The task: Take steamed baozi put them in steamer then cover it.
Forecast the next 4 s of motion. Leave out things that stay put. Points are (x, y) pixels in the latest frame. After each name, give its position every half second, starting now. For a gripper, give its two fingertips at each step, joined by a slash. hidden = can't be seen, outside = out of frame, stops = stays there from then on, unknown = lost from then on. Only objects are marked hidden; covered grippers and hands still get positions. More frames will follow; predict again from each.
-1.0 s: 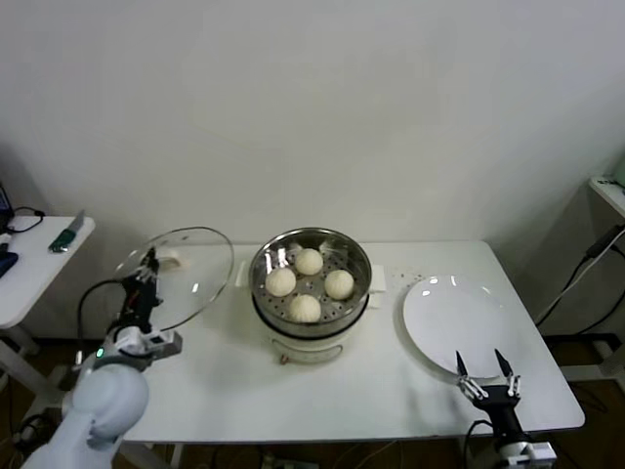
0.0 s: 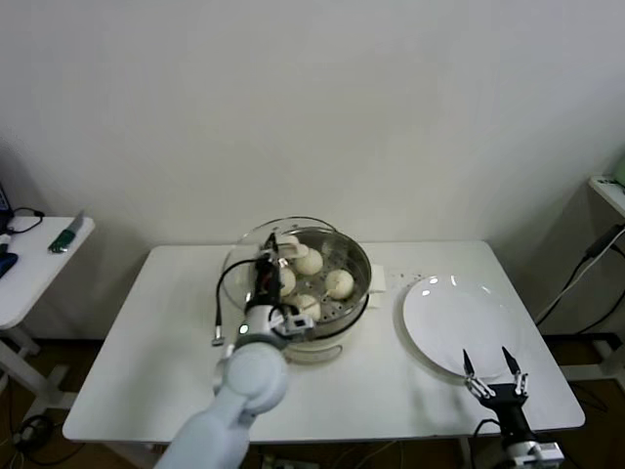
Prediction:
glass lid with white handle: (282, 267) (316, 271) (312, 275) stops
robot's left gripper: (268, 233)/(269, 236) (304, 235)/(305, 238) (307, 241)/(308, 243) (306, 244)/(306, 246) (307, 243)/(307, 248) (305, 234)/(310, 255) (271, 232)/(289, 259) (205, 244)/(247, 263) (160, 299)/(204, 303)
robot's right gripper: (503, 348)/(464, 350) (505, 348)/(465, 349) (507, 348)/(467, 348) (508, 348)/(467, 349) (509, 348)/(468, 349) (508, 346)/(467, 347) (502, 346)/(462, 347) (505, 340)/(465, 340) (509, 339)/(469, 338)

